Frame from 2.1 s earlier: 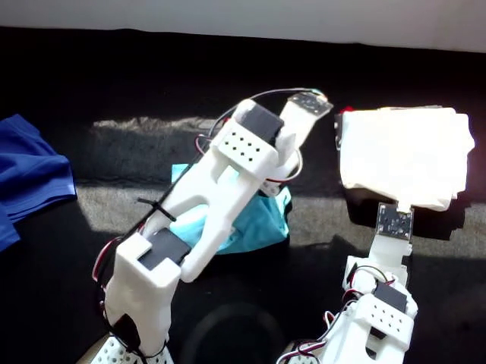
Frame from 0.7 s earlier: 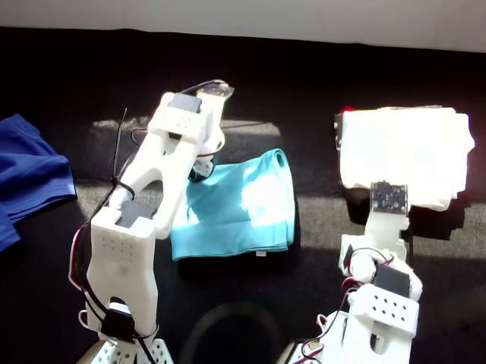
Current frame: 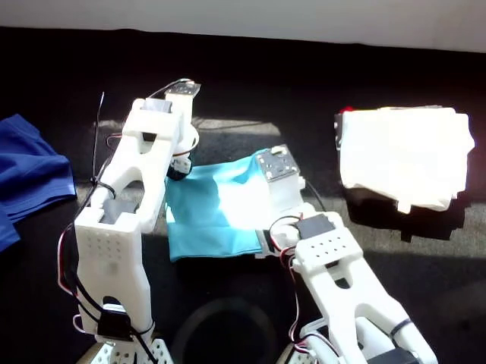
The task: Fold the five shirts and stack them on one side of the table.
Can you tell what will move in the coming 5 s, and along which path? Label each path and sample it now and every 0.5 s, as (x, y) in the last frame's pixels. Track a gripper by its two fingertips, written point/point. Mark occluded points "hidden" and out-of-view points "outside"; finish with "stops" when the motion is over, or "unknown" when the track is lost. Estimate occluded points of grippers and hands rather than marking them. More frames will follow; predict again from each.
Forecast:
left gripper: (178, 180)/(163, 176) (176, 179)/(161, 175) (176, 191)/(159, 187) (181, 225)/(164, 218) (182, 239)/(167, 232) (182, 241)/(167, 235) (182, 241)/(167, 235) (182, 239)/(167, 233) (143, 206)/(127, 205) (108, 181)/(91, 184) (91, 182)/(74, 187)
right gripper: (275, 241)/(289, 235) (289, 243)/(302, 238) (282, 193)/(299, 189) (275, 161)/(295, 158) (291, 166)/(307, 163) (267, 160)/(282, 156) (274, 165)/(288, 162) (283, 152)/(304, 149) (269, 171)/(300, 163) (258, 187)/(296, 176) (260, 190)/(293, 179)

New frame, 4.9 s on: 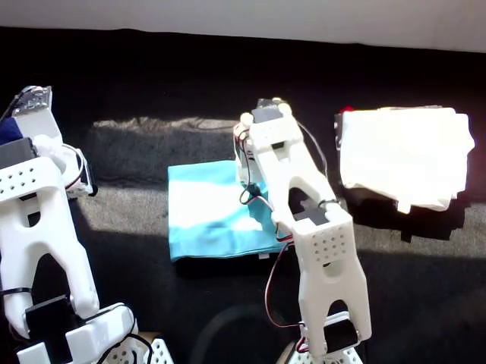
turquoise shirt: (230, 208) (237, 201) (311, 165) (377, 137) (400, 147) (407, 153) stops
left gripper: (91, 182)/(74, 187) (91, 182)/(74, 187) (91, 182)/(74, 187) (91, 182)/(74, 187) (91, 182)/(74, 187) (91, 182)/(74, 187) (64, 188)/(44, 197) outside outside outside outside
right gripper: (257, 194)/(295, 180) (275, 176)/(285, 173) (334, 133)/(343, 133) (393, 99)/(402, 101) (433, 112)/(442, 116) (448, 119)/(466, 128) (458, 110)/(482, 122) (449, 104)/(475, 116) (427, 118)/(455, 127) (396, 151)/(425, 158) (369, 182)/(399, 187)

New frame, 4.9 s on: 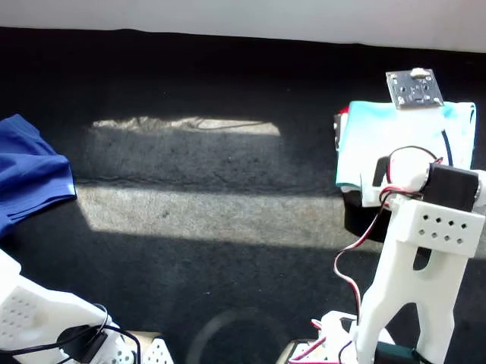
royal blue shirt: (23, 177) (22, 180) (46, 190) (107, 211) (169, 232) (169, 231) (169, 231) (169, 229) (203, 194) (232, 180) (238, 177)
left gripper: outside outside (41, 189)/(30, 193) (98, 208)/(78, 207) (156, 226)/(125, 221) outside outside outside outside (158, 224)/(133, 220) (217, 239)/(194, 228)
right gripper: (371, 178)/(401, 183) (362, 200)/(390, 204) (356, 213)/(383, 217) (354, 214)/(381, 219) (352, 215)/(379, 220) (237, 201)/(262, 191) (164, 227)/(185, 207) (157, 217)/(166, 207) (226, 139)/(235, 135) (276, 127)/(296, 124) (307, 112)/(332, 112)

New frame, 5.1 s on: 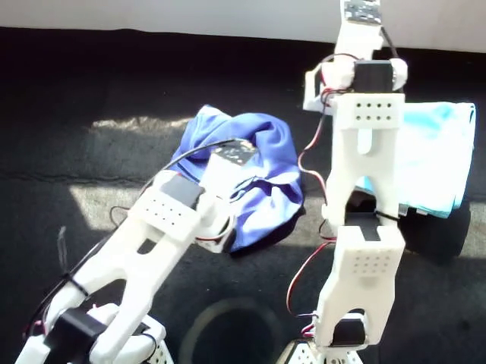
royal blue shirt: (238, 177) (238, 177) (234, 173) (220, 177) (197, 186) (190, 181) (194, 166) (197, 152) (194, 135) (224, 178) (231, 206)
left gripper: (232, 243)/(209, 230) (238, 246)/(216, 231) (230, 232)/(219, 225) (192, 225)/(185, 223) (134, 224)/(127, 223) (105, 210)/(97, 211) (94, 189)/(86, 191) (84, 168)/(76, 171) (58, 129)/(50, 131) (100, 187)/(93, 188) (120, 214)/(112, 214)
right gripper: (313, 108)/(339, 110) (345, 108)/(371, 111) (345, 108)/(371, 111) (306, 111)/(326, 113) (239, 117)/(251, 115) (224, 117)/(233, 114) (244, 112)/(253, 109) (264, 108)/(273, 105) (287, 95)/(298, 93) (311, 140)/(320, 139) (315, 184)/(335, 182)

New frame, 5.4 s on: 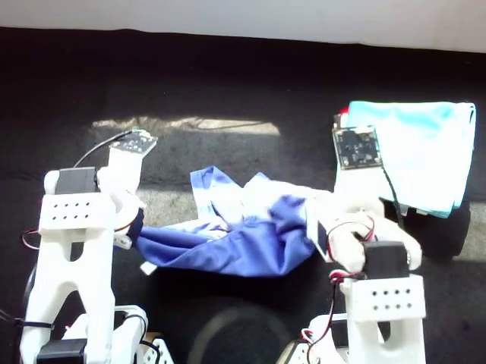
royal blue shirt: (237, 229) (223, 233) (210, 237) (207, 237) (208, 228) (218, 187) (217, 186) (209, 212) (212, 219) (216, 226) (216, 227)
left gripper: (135, 235)/(128, 234) (103, 236)/(96, 237) (77, 236)/(70, 239) (74, 235)/(68, 237) (73, 228)/(66, 231) (67, 195)/(60, 198) (75, 200)/(67, 202) (91, 229)/(84, 231) stops
right gripper: (317, 220)/(346, 216) (284, 208)/(311, 201) (252, 201)/(277, 190) (232, 207)/(251, 196) (239, 181)/(247, 177) (273, 119)/(283, 117) (282, 135)/(296, 131) (273, 203)/(292, 196) (275, 230)/(297, 220) (278, 256)/(301, 245) (280, 286)/(301, 274)

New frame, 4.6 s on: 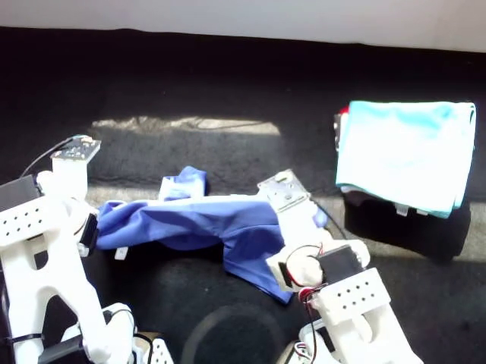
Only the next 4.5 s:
royal blue shirt: (216, 227) (216, 227) (216, 227) (215, 225) (213, 222) (223, 203) (234, 180) (240, 163) (264, 162) (264, 178)
left gripper: (94, 231)/(87, 233) (93, 230)/(87, 232) (93, 230)/(87, 232) (93, 230)/(87, 232) (93, 230)/(87, 232) (89, 203)/(82, 205) (74, 170)/(67, 172) (51, 163)/(43, 165) (30, 161)/(23, 164) (17, 166)/(10, 168)
right gripper: (278, 262)/(302, 250) (281, 292)/(301, 280) (266, 292)/(286, 278) (273, 277)/(286, 268) (279, 262)/(287, 258) (317, 175)/(326, 171) (347, 107)/(359, 103) (371, 77)/(390, 64) (420, 85)/(451, 62) (437, 93)/(474, 71)

